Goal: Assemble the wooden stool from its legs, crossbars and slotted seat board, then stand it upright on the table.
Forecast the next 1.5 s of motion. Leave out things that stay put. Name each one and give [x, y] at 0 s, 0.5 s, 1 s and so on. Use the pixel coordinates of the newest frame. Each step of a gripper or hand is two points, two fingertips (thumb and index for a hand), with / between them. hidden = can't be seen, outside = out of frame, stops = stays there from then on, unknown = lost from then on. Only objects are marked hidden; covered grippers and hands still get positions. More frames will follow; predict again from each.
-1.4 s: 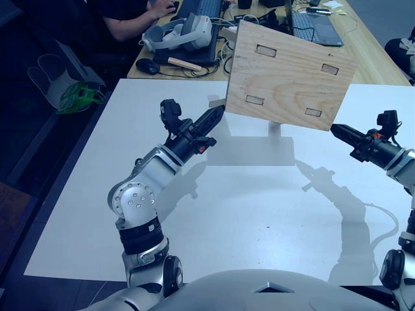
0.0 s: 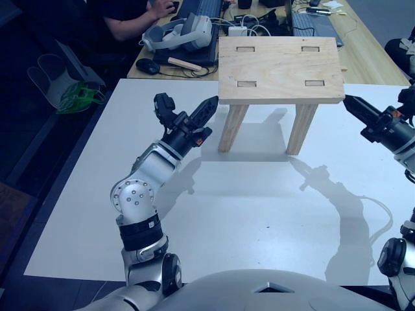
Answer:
wooden stool: [276, 87] [279, 100] [284, 99] [285, 99]
left gripper: [217, 96]/[218, 98] [222, 98]/[224, 101] [190, 116]/[192, 117] [180, 111]/[183, 111]
right gripper: [343, 99]/[345, 95] [337, 108]/[339, 105] [342, 130]/[344, 128] [336, 131]/[339, 129]
human hand: [171, 2]/[176, 1] [170, 5]/[174, 6] [179, 10]/[185, 13] [179, 13]/[187, 16]

